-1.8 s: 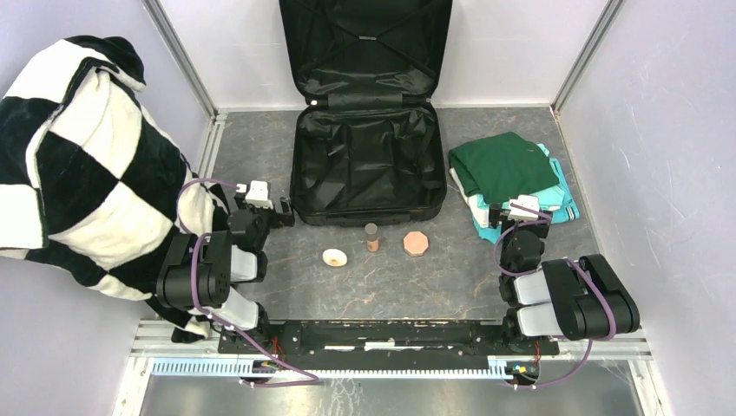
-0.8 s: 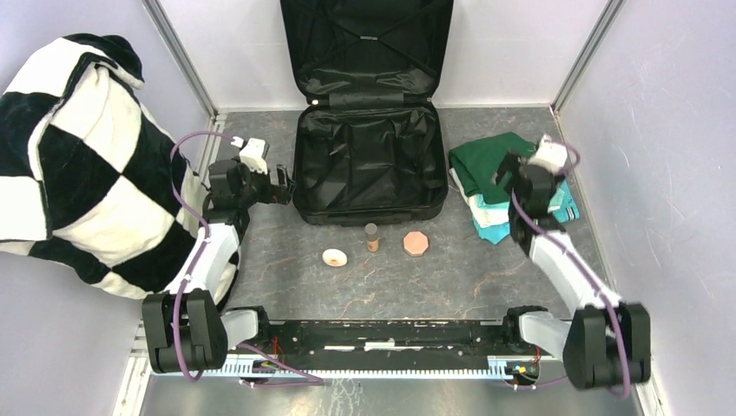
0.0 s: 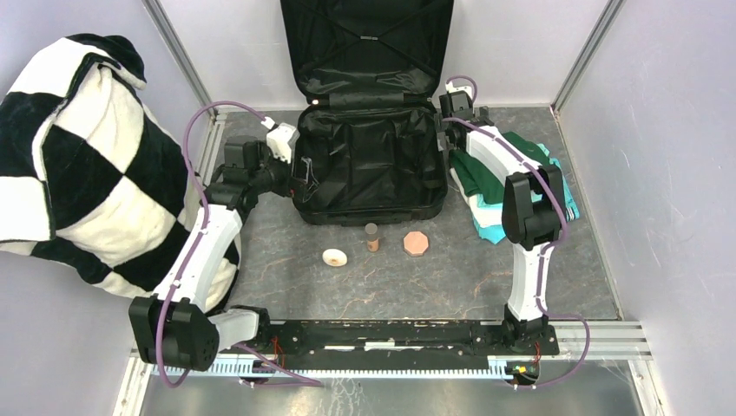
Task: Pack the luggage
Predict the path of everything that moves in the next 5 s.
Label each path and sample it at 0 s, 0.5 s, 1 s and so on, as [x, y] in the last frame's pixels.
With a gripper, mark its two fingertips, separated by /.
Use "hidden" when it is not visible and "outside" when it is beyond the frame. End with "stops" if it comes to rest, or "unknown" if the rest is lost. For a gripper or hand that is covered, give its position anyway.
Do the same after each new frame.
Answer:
dark green garment: [503, 167] [503, 167] [503, 167] [502, 167] [499, 171] [498, 173] [491, 168] [471, 157] [424, 165] [381, 174] [365, 176]
robot's right gripper: [454, 144]/[484, 140] [460, 145]/[486, 143] [463, 155]/[482, 153] [473, 154]/[481, 154] [461, 154]/[488, 155] [471, 156]/[477, 156] [482, 145]/[482, 145] [458, 132]/[458, 132] [399, 127]/[399, 127] [353, 153]/[353, 153] [329, 162]/[329, 162]

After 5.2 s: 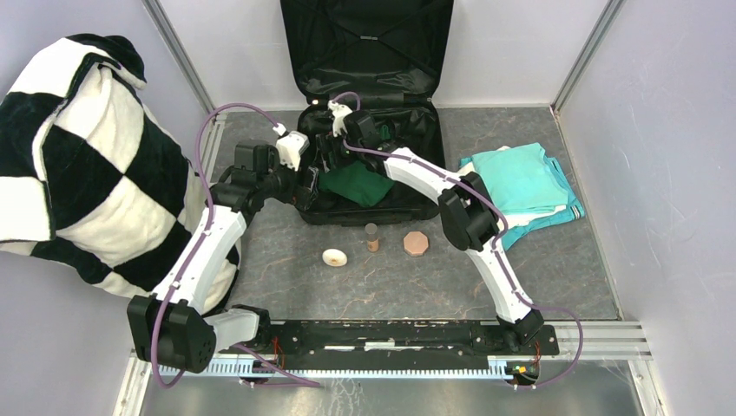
light turquoise garment: [519, 179] [519, 179] [519, 179] [519, 179] [519, 179] [519, 179] [519, 179] [519, 179] [508, 178] [439, 168] [393, 170]
robot's left gripper: [289, 179]/[316, 193] [297, 177]/[324, 190] [312, 174]/[326, 180] [312, 160]/[314, 160] [307, 148]/[329, 157] [302, 140]/[330, 154] [300, 165]/[327, 179] [300, 167]/[326, 181] [298, 166]/[325, 181] stops
robot's right gripper: [318, 163]/[335, 156] [377, 125]/[399, 123] [382, 143]/[392, 142] [390, 160]/[390, 160] [411, 142]/[435, 142] [471, 161]/[491, 160] [482, 174]/[496, 173] [489, 175]/[489, 175] [488, 158]/[488, 158] [414, 149]/[414, 149] [369, 148]/[369, 148]

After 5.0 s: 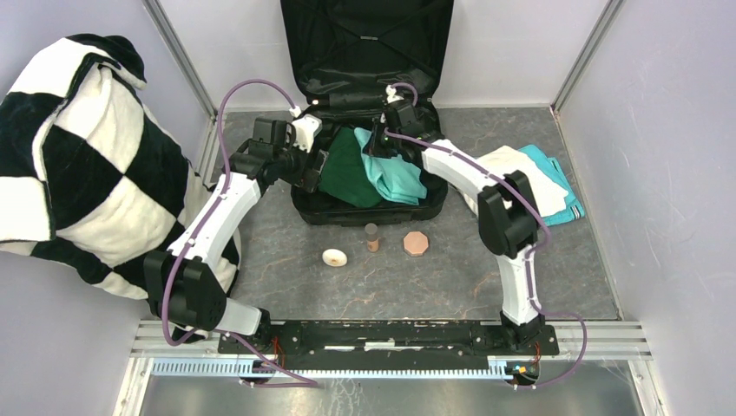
light turquoise garment: [390, 170] [371, 170] [367, 168] [369, 165] [367, 166] [364, 167] stops
robot's left gripper: [292, 165]/[320, 180] [292, 170]/[319, 185] [294, 172]/[320, 187] [325, 168]/[347, 186] [327, 192]/[328, 193] [318, 183]/[332, 204] [312, 128]/[334, 148] [306, 181]/[326, 197] [294, 152]/[318, 168] [277, 145]/[307, 163] [269, 151]/[299, 167]
robot's right gripper: [366, 150]/[366, 150] [337, 158]/[337, 158] [330, 149]/[348, 154] [383, 138]/[396, 143] [386, 163]/[390, 164] [382, 152]/[387, 153] [354, 162]/[356, 163] [352, 188]/[353, 189] [344, 136]/[348, 137] [352, 149]/[359, 152] [436, 97]/[465, 102]

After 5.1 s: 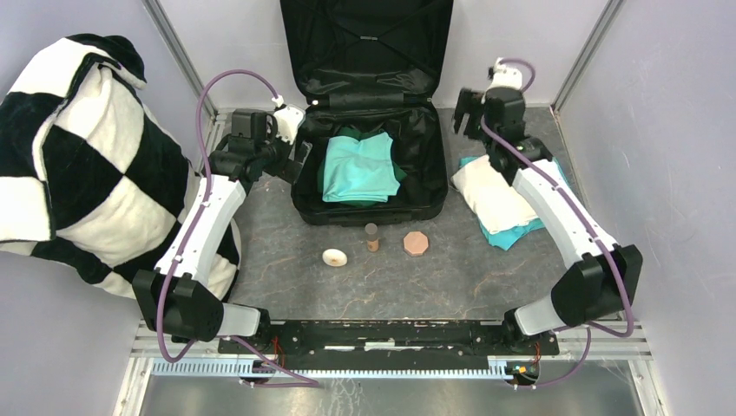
white garment: [509, 190] [509, 190] [509, 190] [509, 189] [509, 187] [509, 187] [506, 179] [472, 166] [416, 163] [382, 166] [369, 167]
robot's right gripper: [456, 117]/[486, 121] [458, 184]/[487, 179] [460, 189]/[486, 184] [472, 185]/[478, 185] [461, 180]/[479, 180] [466, 181]/[472, 181] [482, 163]/[482, 163] [455, 135]/[455, 135] [377, 132]/[377, 132] [342, 146]/[342, 146] [332, 139]/[332, 139]

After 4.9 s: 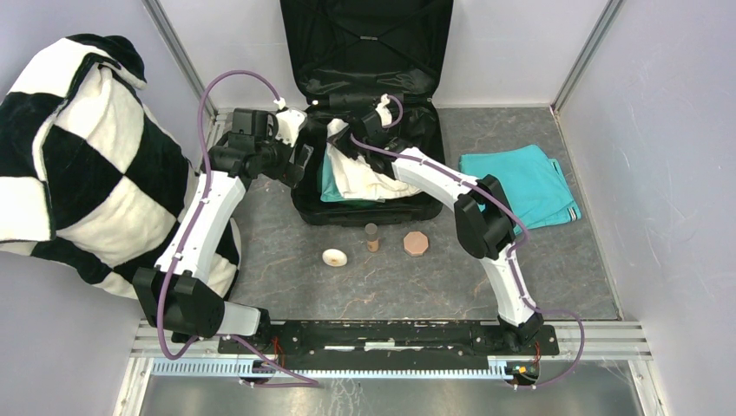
teal shirt with striped trim: [520, 193] [520, 193] [520, 193] [520, 193] [520, 193] [520, 193] [520, 193] [517, 195] [484, 184] [429, 165] [386, 165]
robot's left gripper: [273, 159]/[302, 175] [277, 164]/[305, 180] [308, 167]/[333, 184] [320, 164]/[345, 180] [321, 167]/[345, 184] [302, 120]/[331, 139] [294, 133]/[323, 153] [294, 135]/[323, 155] [296, 158]/[324, 178] [310, 177]/[335, 197] [313, 178]/[336, 199]
robot's right gripper: [332, 139]/[332, 139] [319, 143]/[333, 154] [357, 146]/[363, 150] [354, 177]/[366, 180] [463, 133]/[485, 142] [463, 174]/[491, 179] [467, 176]/[490, 177] [483, 178]/[483, 178] [467, 151]/[467, 151] [407, 124]/[407, 124] [353, 138]/[353, 138]

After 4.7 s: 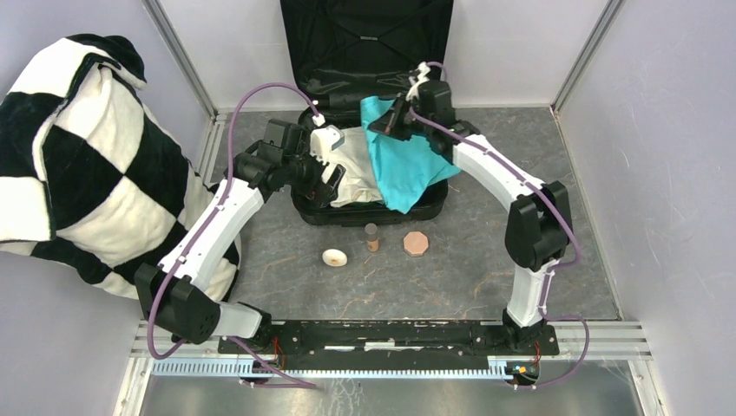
teal shirt with striped trim: [404, 157] [372, 171] [369, 167] [366, 162] stops
small tan bottle with dark cap: [371, 237] [371, 237] [371, 237] [371, 237] [371, 237] [371, 237] [371, 237] [371, 237] [371, 237] [368, 235] [380, 187]
robot's left gripper: [313, 175]/[337, 196] [310, 187]/[334, 207] [300, 185]/[325, 203] [297, 176]/[323, 193] [318, 152]/[343, 169] [317, 161]/[341, 178] [294, 140]/[322, 156] [272, 159]/[302, 173] [271, 174]/[301, 188] [270, 178]/[299, 192] [266, 182]/[297, 195]
robot's right gripper: [373, 126]/[373, 126] [340, 140]/[340, 140] [335, 134]/[335, 134] [333, 124]/[349, 140] [393, 134]/[399, 139] [386, 175]/[391, 177] [380, 181]/[404, 174] [384, 248]/[402, 231] [370, 241]/[383, 230] [364, 228]/[371, 222] [373, 194]/[382, 188]

